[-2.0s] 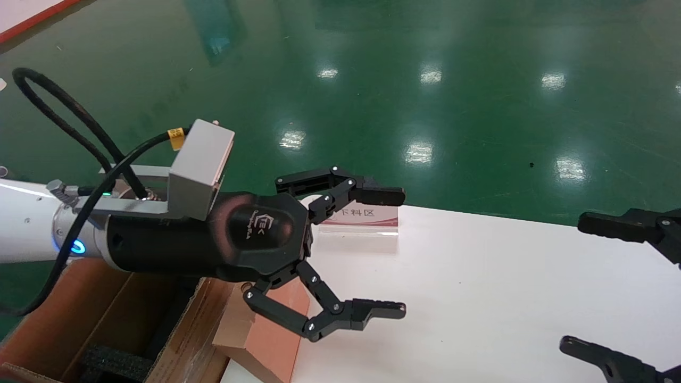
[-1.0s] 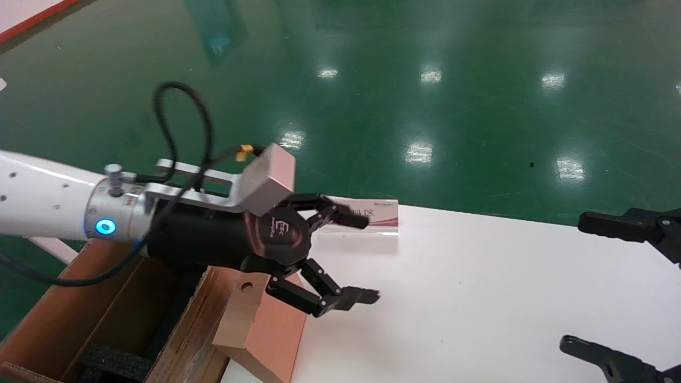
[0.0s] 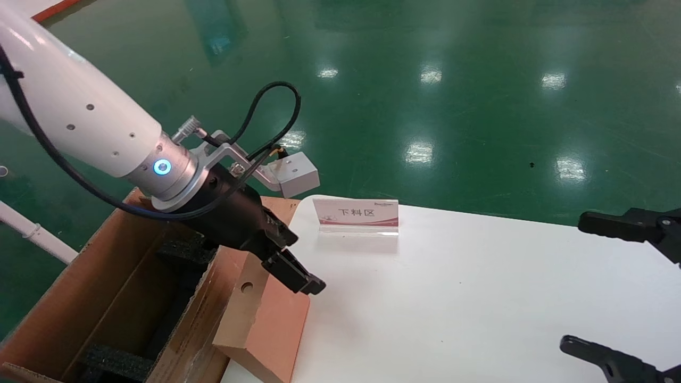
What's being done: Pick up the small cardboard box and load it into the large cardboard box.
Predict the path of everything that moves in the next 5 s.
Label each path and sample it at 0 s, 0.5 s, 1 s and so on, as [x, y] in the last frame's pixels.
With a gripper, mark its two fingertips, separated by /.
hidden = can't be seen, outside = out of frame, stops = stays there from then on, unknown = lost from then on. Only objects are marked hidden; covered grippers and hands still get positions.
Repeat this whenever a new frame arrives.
small cardboard box: [263, 313] [263, 313] [263, 313] [263, 313] [263, 313] [262, 313] [260, 312] [254, 311] [263, 241] [213, 161] [140, 196]
robot's left gripper: [324, 285]/[307, 244] [293, 287]/[271, 248] [258, 321]/[234, 281] [263, 324]/[237, 287] [270, 313]/[244, 279] [272, 311]/[247, 277] [271, 310]/[248, 279] [267, 304]/[253, 285] [270, 250]/[261, 240] [227, 160]/[216, 149] [157, 192]/[145, 181]
robot's right gripper: [568, 349]/[580, 220] [568, 349]/[580, 221] [568, 349]/[580, 221] [568, 349]/[580, 221] [568, 349]/[580, 221] [568, 349]/[580, 220] [562, 339]/[573, 225] [549, 312]/[558, 239] [544, 283]/[547, 260] [544, 275]/[545, 268] [544, 276]/[545, 267]

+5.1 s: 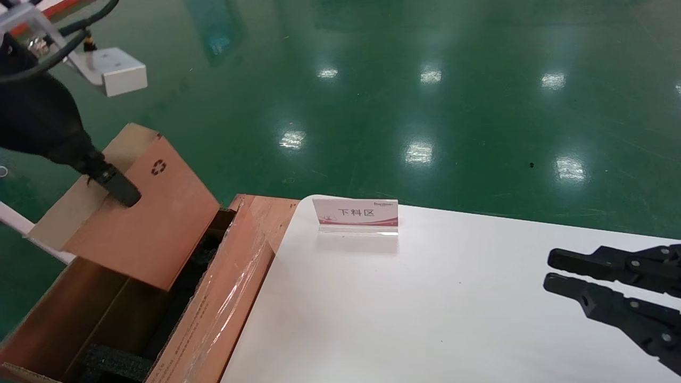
small cardboard box: [126, 209] [103, 266] [111, 283] [121, 287] [115, 278] [106, 279] [103, 281] [103, 283] [101, 286] [122, 299] [148, 315]
robot's left gripper: [148, 203]/[137, 192] [123, 248]/[113, 239] [126, 267]/[116, 259] [133, 271]/[124, 263] [128, 266]/[119, 258] [118, 266]/[110, 258] [114, 267]/[105, 259] [115, 269]/[106, 262] [110, 274]/[102, 267] [108, 275]/[98, 267] [113, 277]/[93, 261]
robot's right gripper: [544, 278]/[545, 265] [546, 300]/[552, 247] [557, 331]/[568, 229] [567, 347]/[579, 221] stops

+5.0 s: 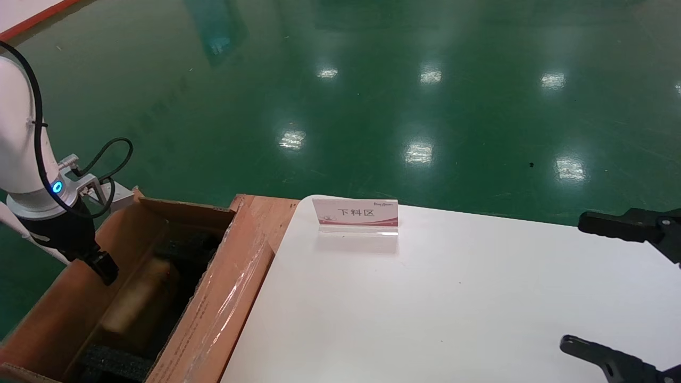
robot's left gripper: [113, 277]/[93, 261] [162, 245]/[137, 222] [232, 212]/[207, 187] [304, 244]/[286, 213] [376, 285]/[364, 241] [420, 311]/[415, 246] [411, 315]/[413, 224] [398, 313]/[401, 215] stops

